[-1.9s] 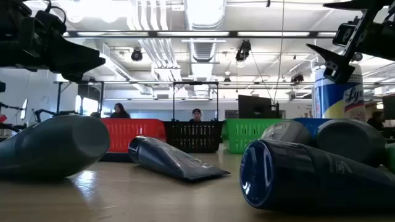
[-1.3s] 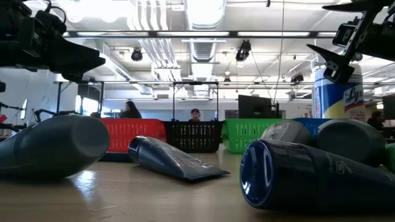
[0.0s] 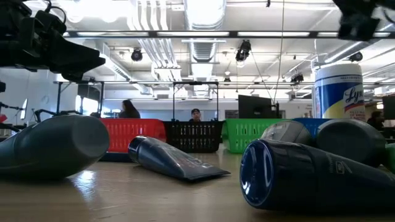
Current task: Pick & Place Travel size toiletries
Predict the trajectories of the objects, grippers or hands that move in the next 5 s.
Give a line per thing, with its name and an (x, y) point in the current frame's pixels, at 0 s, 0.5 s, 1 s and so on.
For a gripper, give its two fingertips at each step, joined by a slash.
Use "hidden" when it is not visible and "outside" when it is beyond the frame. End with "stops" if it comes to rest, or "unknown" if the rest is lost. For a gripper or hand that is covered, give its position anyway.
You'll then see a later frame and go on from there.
green travel bottle: (393, 158) (393, 158) (393, 158) (391, 158) hidden (379, 49) (335, 84) hidden hidden hidden hidden
robot's right gripper: outside/(339, 2) outside outside outside outside outside (319, 87)/(331, 94) (299, 106)/(319, 114) (353, 102)/(366, 116) (350, 154)/(355, 155) (345, 131)/(347, 132)

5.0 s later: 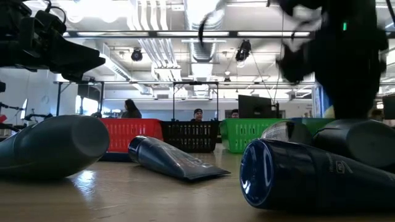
green travel bottle: (322, 128) (310, 81) hidden hidden hidden hidden hidden hidden hidden hidden hidden
dark gray bottle: (357, 144) (357, 144) (357, 144) (357, 144) (355, 144) (352, 144) (344, 143) stops
robot's right gripper: (345, 131)/(347, 132) (307, 89)/(320, 93) (303, 96)/(327, 105) outside/(378, 100) outside/(372, 116) outside outside outside (322, 80)/(337, 81) (298, 115)/(320, 119) outside

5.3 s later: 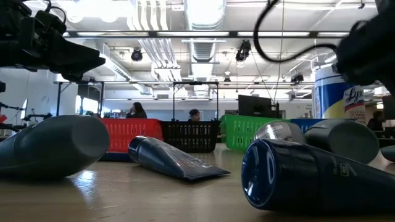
dark gray bottle: (391, 154) (381, 123) (270, 96) hidden hidden hidden hidden hidden hidden hidden hidden
dark gray bottle: (341, 144) (341, 144) (341, 144) (341, 144) (341, 144) (341, 144) (344, 144) (358, 134) (287, 94) hidden hidden
robot's left gripper: (103, 64)/(98, 58) (103, 65)/(98, 58) (103, 65)/(98, 58) (103, 65)/(98, 58) (104, 55)/(100, 44) (105, 69)/(105, 54) (105, 81)/(106, 66) (106, 82)/(107, 68) (106, 83)/(108, 71) (106, 83)/(108, 71) (107, 75)/(109, 62)
robot's right gripper: outside outside (240, 87)/(260, 97) (233, 105)/(259, 114) (254, 77)/(291, 96) (310, 83)/(373, 99) (305, 130)/(379, 151) (334, 159)/(383, 170) (258, 79)/(284, 93) (226, 103)/(245, 113) (220, 99)/(250, 115)

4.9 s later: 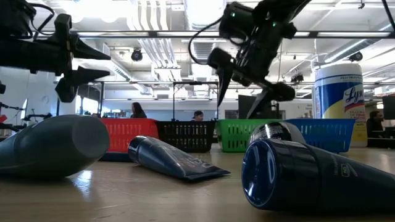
gray deodorant stick with clear cap: (278, 141) (278, 141) (286, 141) (314, 143) (372, 145) (370, 144) (371, 135) (324, 109) (245, 99) (249, 112) (249, 116)
navy tube with glossy blue cap: (322, 178) (322, 178) (326, 179) (331, 181) (337, 183) stops
robot's right gripper: (219, 105)/(247, 119) (249, 87)/(301, 107) (239, 125)/(302, 148) (268, 158)/(318, 168) (332, 169)/(382, 171) (323, 157)/outside (354, 172)/outside (291, 93)/(320, 102) (225, 97)/(242, 106) (235, 111)/(261, 121) (270, 48)/(279, 91)

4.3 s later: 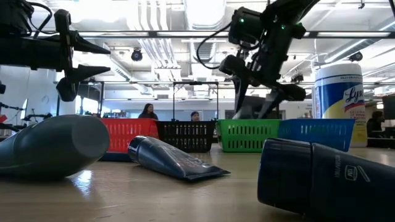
gray deodorant stick with clear cap: (249, 111) (249, 115) (248, 119) stops
navy tube with glossy blue cap: (337, 183) (337, 183) (337, 183) (337, 183) (338, 182) (338, 166) (297, 104) (209, 81) (190, 70) (181, 67) (177, 66)
robot's left gripper: (108, 71)/(109, 57) (108, 70)/(109, 56) (109, 69)/(109, 55) (109, 68)/(109, 54) (109, 70)/(109, 56) (109, 71)/(109, 56) (109, 71)/(109, 57) (109, 69)/(109, 54) (109, 53)/(106, 36) (124, 54)/(122, 33) (161, 63)/(165, 35)
robot's right gripper: (237, 113)/(259, 121) (241, 77)/(265, 101) (277, 84)/(281, 134) (274, 138)/(268, 150) outside/(309, 208) outside/(356, 206) (260, 105)/(272, 107) (196, 82)/(208, 89) (180, 67)/(189, 75) (173, 62)/(181, 69) (173, 62)/(181, 69)

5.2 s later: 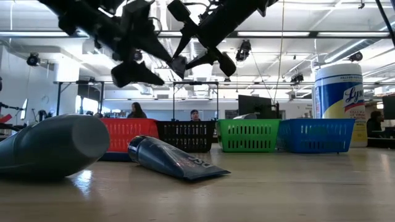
navy tube with glossy blue cap: (177, 66) (177, 66) (177, 66) (178, 71) (182, 83) (184, 90) hidden hidden hidden hidden hidden
dark navy tube with printed lettering: (174, 159) (174, 159) (174, 159) (174, 159) (174, 159) (174, 159) (174, 159) (174, 159) (174, 159) (174, 159) (179, 135)
robot's left gripper: (162, 73)/(169, 51) (176, 76)/(185, 59) (172, 71)/(178, 61) (173, 72)/(174, 72) (172, 81)/(172, 81) (191, 94)/(193, 91) (185, 99)/(194, 87) (154, 55)/(138, 38) (164, 110)/(135, 107) (168, 131)/(130, 133) (159, 141)/(140, 143)
robot's right gripper: (173, 61)/(181, 70) (170, 57)/(177, 65) (171, 60)/(179, 68) (171, 59)/(180, 69) (205, 58)/(223, 69) (209, 47)/(230, 62) (212, 46)/(238, 62) (231, 49)/(256, 68) (254, 47)/(285, 73) (265, 48)/(297, 74) (267, 55)/(299, 80)

